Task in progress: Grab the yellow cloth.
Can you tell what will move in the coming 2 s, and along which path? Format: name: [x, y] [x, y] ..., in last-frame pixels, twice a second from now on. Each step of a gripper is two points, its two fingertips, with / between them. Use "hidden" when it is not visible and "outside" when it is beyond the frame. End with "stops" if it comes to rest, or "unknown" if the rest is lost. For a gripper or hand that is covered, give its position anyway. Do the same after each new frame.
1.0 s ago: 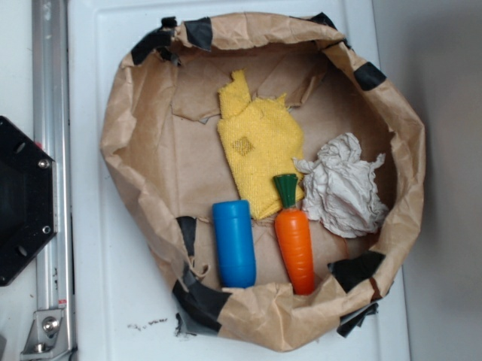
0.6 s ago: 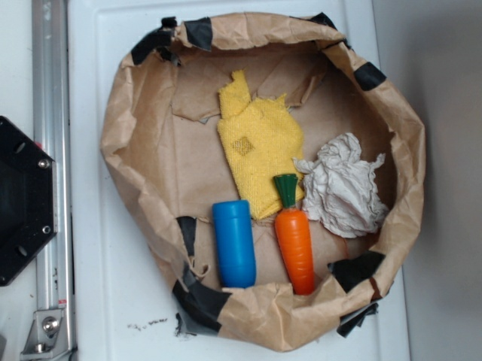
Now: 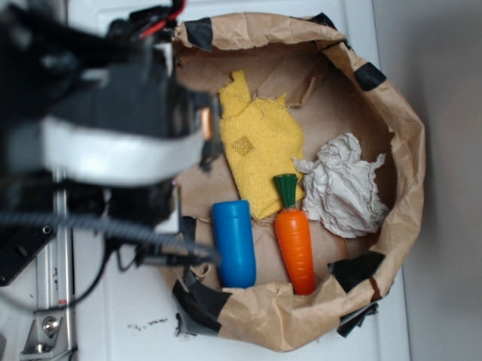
yellow cloth: [261, 150] [261, 150] [264, 150] [272, 149] [265, 147]
orange toy carrot: [294, 235] [300, 235] [332, 231] [348, 228] [327, 230]
crumpled white paper: [343, 188] [344, 188] [352, 185] [365, 180] [360, 176]
black robot gripper: [205, 102]/[200, 164] [234, 125]/[265, 139] [285, 154]/[324, 150] [302, 154]/[345, 147] [278, 152]/[316, 143]

